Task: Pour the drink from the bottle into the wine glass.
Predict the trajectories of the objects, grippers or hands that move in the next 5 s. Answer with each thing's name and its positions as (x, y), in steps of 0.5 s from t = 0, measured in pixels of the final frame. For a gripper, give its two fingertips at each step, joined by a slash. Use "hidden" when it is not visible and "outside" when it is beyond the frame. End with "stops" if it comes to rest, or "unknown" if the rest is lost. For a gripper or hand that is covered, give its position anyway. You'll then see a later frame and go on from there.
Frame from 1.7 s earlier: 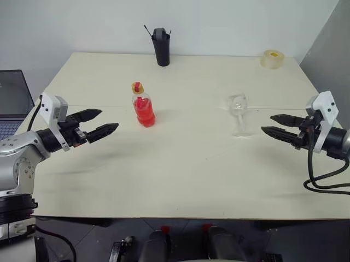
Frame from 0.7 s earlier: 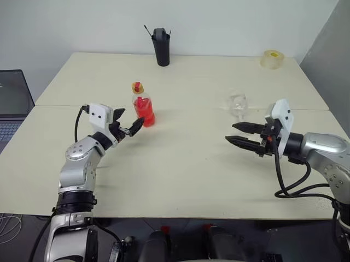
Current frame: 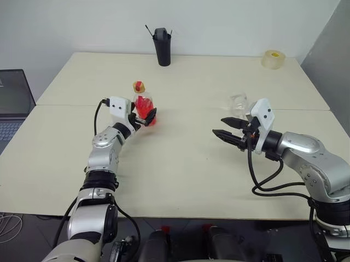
bottle of red drink: (144, 106) (159, 114) (173, 122) (186, 131) (193, 142) (197, 140) (198, 141) (201, 146) (201, 143) stops
yellow and red bottle cap: (139, 87) (155, 94) (171, 100) (186, 109) (196, 121) (200, 120) (201, 121) (206, 127) (206, 124) stops
left gripper: (136, 103)/(156, 108) (156, 110)/(171, 117) (176, 118)/(186, 126) (194, 127)/(200, 137) (203, 138)/(210, 150) (206, 136)/(213, 147) (207, 137)/(214, 147) (210, 141)/(217, 151) (210, 138)/(216, 148) stops
right gripper: (220, 120)/(212, 130) (212, 118)/(204, 131) (204, 117)/(195, 132) (199, 117)/(191, 133) (207, 116)/(198, 133) (204, 109)/(193, 121) (201, 113)/(194, 123) (203, 118)/(202, 132) (209, 111)/(203, 133) (214, 111)/(199, 134) (212, 115)/(199, 131)

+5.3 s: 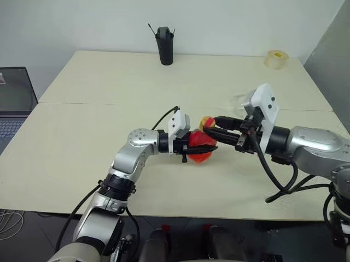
bottle of red drink: (202, 143) (203, 150) (205, 145) (206, 144) (205, 144) (202, 143) (202, 143) (201, 143) (201, 145) (206, 144) (207, 144)
yellow and red bottle cap: (207, 124) (211, 135) (211, 129) (212, 126) (210, 126) (207, 125) (207, 126) (206, 126) (207, 128) (212, 126) (213, 126)
left gripper: (211, 137)/(218, 147) (212, 145)/(217, 156) (213, 140)/(219, 151) (213, 139)/(221, 149) (212, 138)/(219, 149) (210, 137)/(216, 147) (210, 137)/(216, 147) (209, 137)/(215, 148) (210, 139)/(215, 149) (214, 139)/(222, 149) (214, 139)/(222, 149)
right gripper: (213, 118)/(202, 128) (211, 127)/(210, 141) (210, 110)/(205, 137) (211, 107)/(201, 130) (212, 116)/(206, 125) (212, 113)/(209, 121) (211, 113)/(202, 127) (206, 117)/(202, 127) (205, 113)/(204, 130) (214, 94)/(203, 125) (214, 100)/(197, 123)

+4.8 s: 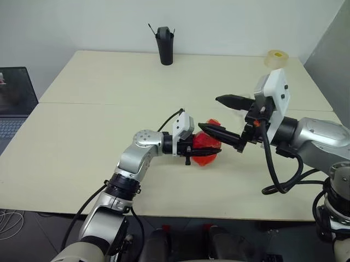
right gripper: (215, 99)/(198, 124) (212, 101)/(195, 122) (238, 116)/(223, 139) (226, 113)/(212, 136) (214, 106)/(199, 128) (220, 106)/(205, 127) (215, 105)/(200, 126) (211, 104)/(195, 124) (214, 107)/(201, 129) (218, 112)/(207, 135) (217, 110)/(206, 129)

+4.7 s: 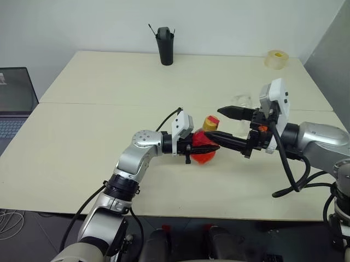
bottle of red drink: (206, 142) (208, 141) (211, 140) (212, 143) (209, 147) (209, 143) (212, 142) (209, 140) (164, 106) (113, 115) (108, 117)
yellow and red bottle cap: (211, 123) (214, 121) (217, 119) (225, 125) (241, 137) (269, 145) (284, 157) (288, 163) hidden hidden hidden
left gripper: (213, 136)/(220, 147) (216, 135)/(223, 146) (219, 134)/(226, 145) (220, 138)/(227, 149) (218, 141)/(223, 152) (216, 137)/(223, 148) (219, 136)/(226, 146) (217, 134)/(223, 144) (158, 100)/(174, 103) (104, 108)/(118, 108) (98, 111)/(114, 110)
right gripper: (217, 110)/(204, 133) (217, 110)/(207, 127) (217, 110)/(210, 121) (224, 117)/(218, 128) (238, 130)/(234, 142) (267, 140)/(261, 146) (285, 150)/(273, 153) (284, 136)/(262, 142) (204, 115)/(186, 132) (188, 114)/(171, 130) (186, 113)/(170, 131)

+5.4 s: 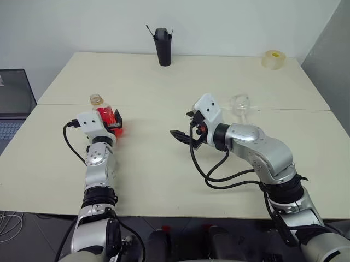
clear wine glass: (240, 114) (240, 114) (240, 114) (240, 114) (240, 114) (240, 114) (232, 110) (208, 93) (190, 100) (203, 110) (210, 118)
left gripper: (94, 110)/(116, 109) (93, 124)/(116, 122) (95, 140)/(120, 138) (165, 132)/(179, 152) (170, 133)/(185, 153) (176, 135)/(191, 154) (179, 133)/(195, 151) (180, 129)/(196, 149) (167, 128)/(182, 148) stops
right gripper: (185, 114)/(170, 131) (185, 113)/(169, 131) (190, 114)/(175, 132) (250, 93)/(231, 99) (247, 99)/(234, 106) (245, 106)/(236, 113) (235, 110)/(230, 114) (209, 108)/(203, 111) (194, 110)/(189, 113) (208, 122)/(203, 125) (215, 127)/(210, 130)

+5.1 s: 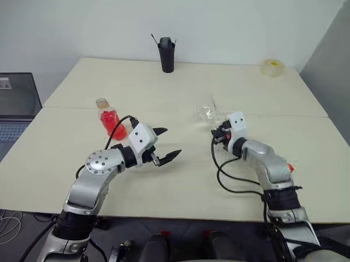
clear wine glass: (211, 119) (220, 120) (224, 130) (225, 130) (225, 129) (227, 128) (210, 99) (197, 94) (190, 107) (189, 111) (192, 114)
left gripper: (168, 129)/(182, 150) (170, 128)/(183, 148) (172, 128)/(185, 148) (171, 130)/(184, 150) (174, 130)/(188, 150) (173, 132)/(187, 151) (163, 126)/(179, 143) (150, 117)/(168, 131) (145, 117)/(165, 131) stops
right gripper: (216, 128)/(211, 131) (221, 120)/(215, 128) (231, 133)/(226, 139) (231, 130)/(223, 138) (231, 129)/(220, 141) (232, 127)/(226, 133) (217, 109)/(211, 112) (199, 106)/(192, 107) (193, 117)/(185, 118) (193, 121)/(184, 122) (194, 123)/(185, 124)

